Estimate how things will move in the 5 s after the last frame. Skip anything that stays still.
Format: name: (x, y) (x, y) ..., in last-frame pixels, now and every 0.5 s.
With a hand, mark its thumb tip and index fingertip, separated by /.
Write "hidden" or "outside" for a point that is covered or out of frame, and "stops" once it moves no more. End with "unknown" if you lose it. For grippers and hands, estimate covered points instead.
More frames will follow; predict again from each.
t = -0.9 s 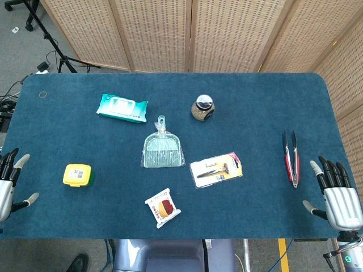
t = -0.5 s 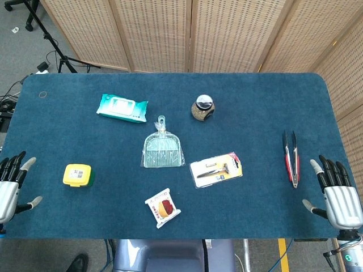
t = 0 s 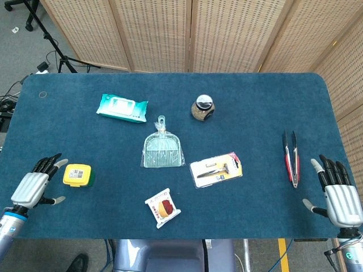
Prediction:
green tub with yellow lid: (79, 176) (79, 176) (77, 176) (69, 177) (71, 194) (75, 190) (75, 189) (75, 189) (74, 186) (73, 187) (73, 191)
left robot hand: (64, 198)/(67, 160) (73, 192)/(78, 157) (72, 190)/(77, 161) (64, 190)/(69, 164) (64, 203)/(74, 181) (68, 186)/(75, 151) (57, 198)/(66, 160) (64, 204)/(74, 167) (68, 200)/(76, 173) (66, 200)/(75, 174) (64, 201)/(76, 177)

